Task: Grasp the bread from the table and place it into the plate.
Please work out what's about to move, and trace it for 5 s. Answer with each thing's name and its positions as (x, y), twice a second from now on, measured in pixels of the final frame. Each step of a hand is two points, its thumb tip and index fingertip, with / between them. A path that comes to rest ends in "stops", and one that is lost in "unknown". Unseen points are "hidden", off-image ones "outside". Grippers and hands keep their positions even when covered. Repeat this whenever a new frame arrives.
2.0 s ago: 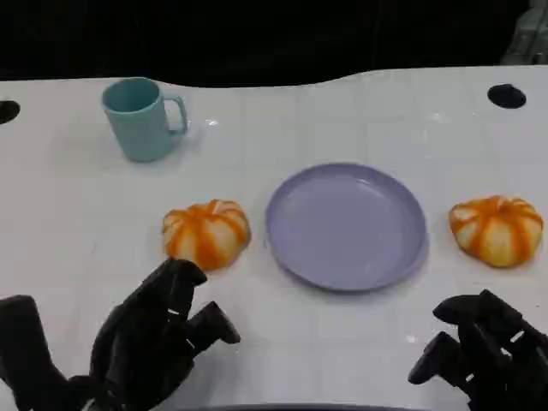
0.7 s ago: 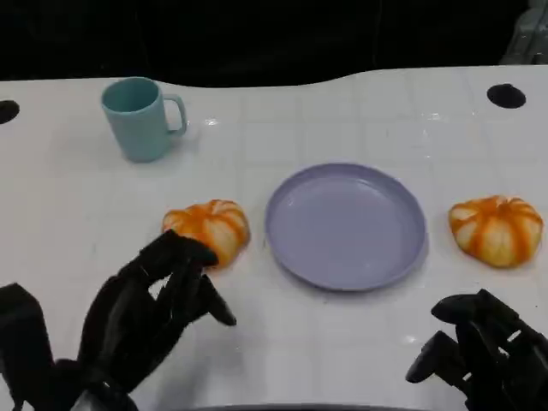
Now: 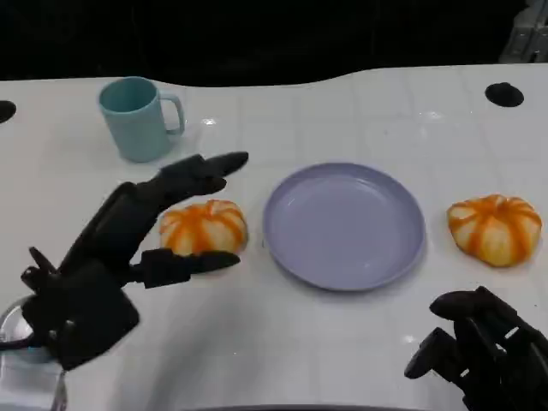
orange-striped bread bun: (206, 235) (206, 235) (206, 235) (206, 235) (206, 235) (206, 235) (206, 235) (209, 230) (218, 209) (241, 159) (289, 149)
left black robot hand: (237, 259)/(247, 157) (205, 284)/(249, 182) (202, 278)/(239, 192) (199, 276)/(230, 196) (200, 273)/(235, 200) (198, 276)/(236, 199) (199, 267)/(235, 203) (203, 264)/(233, 207) (214, 246)/(237, 189) (243, 197)/(256, 143) (284, 188)/(303, 136)
right black robot hand: (408, 375)/(432, 307) (408, 375)/(432, 307) (408, 378)/(430, 309) (409, 379)/(432, 311) (410, 381)/(434, 312) (412, 383)/(435, 314) (414, 388)/(438, 319) (416, 390)/(441, 321) stops

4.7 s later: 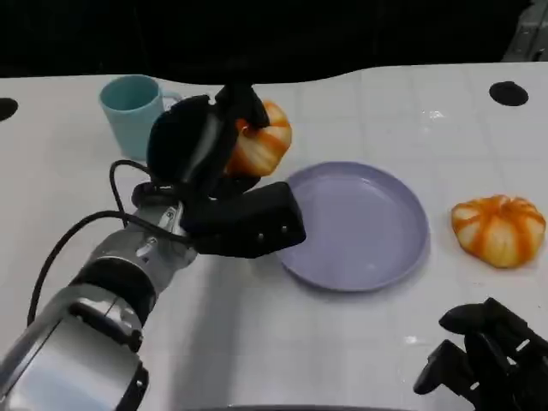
orange-striped bread bun: (251, 140) (314, 156) hidden hidden hidden hidden (345, 246) stops
left black robot hand: (254, 178)/(264, 125) (304, 194)/(329, 144) (319, 222)/(356, 165) (326, 254)/(373, 187) (315, 241)/(368, 169) (299, 217)/(358, 141) (283, 193)/(348, 113) (307, 224)/(298, 162) (290, 264)/(275, 200) (272, 304)/(253, 239) (254, 343)/(230, 277)

